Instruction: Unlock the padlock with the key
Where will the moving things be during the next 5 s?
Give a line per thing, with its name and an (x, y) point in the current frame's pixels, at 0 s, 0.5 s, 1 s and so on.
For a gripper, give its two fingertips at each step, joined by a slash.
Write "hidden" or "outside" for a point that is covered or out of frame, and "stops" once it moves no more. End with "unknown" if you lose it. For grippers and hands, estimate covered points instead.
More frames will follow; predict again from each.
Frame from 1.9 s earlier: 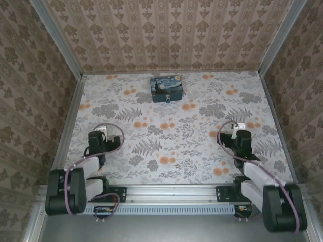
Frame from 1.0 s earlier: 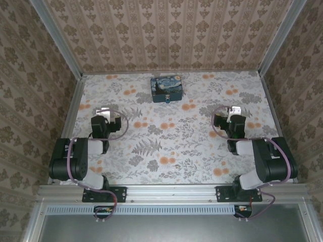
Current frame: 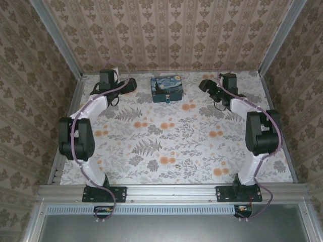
blue Starry Night tin box: (167, 89) (166, 89) (166, 89) (166, 92) (167, 103) (169, 112) (170, 121) (172, 129) stops
small teal padlock: (168, 100) (167, 101) (166, 101) (165, 104) (166, 115) (168, 125) (170, 135) (171, 143) stops
robot's left gripper: (118, 88)/(133, 84) (139, 92)/(151, 86) (151, 86)/(161, 80) (151, 91)/(161, 84) (154, 102)/(166, 97) (155, 122)/(169, 119) (154, 127)/(169, 123) (132, 124)/(146, 117) (138, 138)/(153, 133) stops
robot's right gripper: (200, 85)/(209, 92) (180, 84)/(187, 91) (175, 80)/(182, 86) (175, 87)/(180, 91) (179, 101)/(183, 106) (181, 119)/(186, 124) (182, 125)/(191, 130) (189, 143)/(197, 145) (178, 167)/(188, 164) (175, 167)/(183, 164) (174, 168)/(182, 164)

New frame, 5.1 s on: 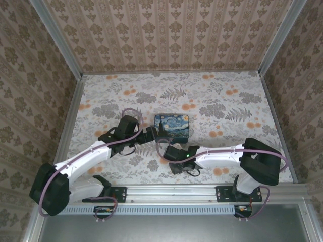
robot's left gripper: (141, 138)/(155, 134) (141, 139)/(156, 134) (141, 138)/(156, 133) (154, 141)/(167, 137) (167, 145)/(176, 142) (170, 145)/(178, 141) (165, 142)/(174, 138) (162, 143)/(173, 138) (150, 142)/(161, 135) (147, 145)/(157, 137) (145, 145)/(155, 137)
robot's right gripper: (174, 168)/(182, 164) (175, 165)/(177, 164) (180, 162)/(180, 162) (181, 154)/(182, 154) (179, 153)/(179, 153) (177, 151)/(178, 151) (180, 160)/(184, 159) (180, 159)/(188, 158) (172, 161)/(180, 159) (164, 159)/(171, 157) (162, 160)/(169, 158)

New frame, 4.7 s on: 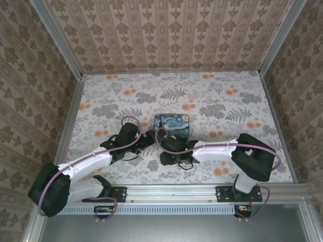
robot's right gripper: (163, 159)/(171, 158) (159, 164)/(166, 162) (164, 157)/(169, 154) (167, 159)/(172, 155) (166, 157)/(170, 154) (170, 155)/(170, 155) (176, 165)/(178, 165) (177, 168)/(184, 164) (175, 168)/(181, 164) (176, 167)/(180, 164) (174, 164)/(174, 164)

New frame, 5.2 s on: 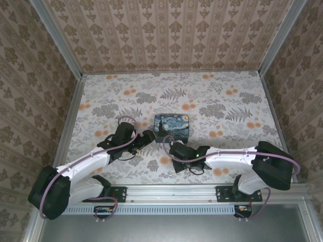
robot's left gripper: (143, 145)/(154, 137) (152, 146)/(163, 140) (164, 145)/(172, 137) (171, 141)/(176, 132) (175, 137)/(178, 129) (173, 137)/(175, 131) (172, 135)/(173, 133) (171, 136)/(173, 132) (171, 135)/(173, 133) (171, 134)/(171, 134) (167, 120)/(167, 120)
robot's right gripper: (176, 163)/(177, 163) (176, 156)/(176, 156) (176, 148)/(176, 148) (171, 140)/(171, 140) (170, 140)/(170, 140) (172, 142)/(173, 142) (174, 143)/(175, 143) (175, 142)/(175, 142) (173, 142)/(174, 141) (173, 141)/(175, 140) (179, 130)/(184, 132)

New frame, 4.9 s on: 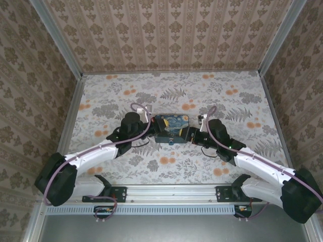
robot's left gripper: (167, 123)/(167, 123) (168, 114)/(168, 114) (171, 112)/(171, 112) (172, 111)/(172, 111) (172, 111)/(173, 111) (157, 111)/(162, 109) (165, 117)/(169, 115) (164, 115)/(170, 112) (161, 115)/(168, 112) (154, 114)/(161, 111) (165, 116)/(171, 114)
robot's right gripper: (180, 132)/(186, 134) (176, 117)/(178, 119) (175, 115)/(176, 116) (171, 117)/(172, 118) (172, 117)/(172, 117) (173, 119)/(173, 119) (172, 120)/(172, 121) (172, 120)/(172, 120) (171, 119)/(171, 119) (172, 122)/(172, 122) (169, 122)/(169, 122)

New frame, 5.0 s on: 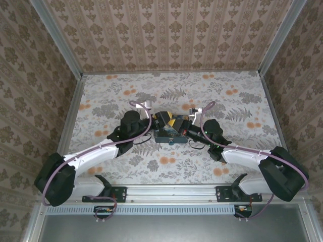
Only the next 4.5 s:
robot's left gripper: (165, 116)/(171, 114) (167, 116)/(171, 114) (168, 115)/(170, 114) (168, 114)/(168, 114) (168, 112)/(168, 112) (169, 111)/(169, 111) (170, 110)/(170, 110) (170, 110)/(170, 110) (169, 111)/(169, 111) (163, 116)/(168, 112)

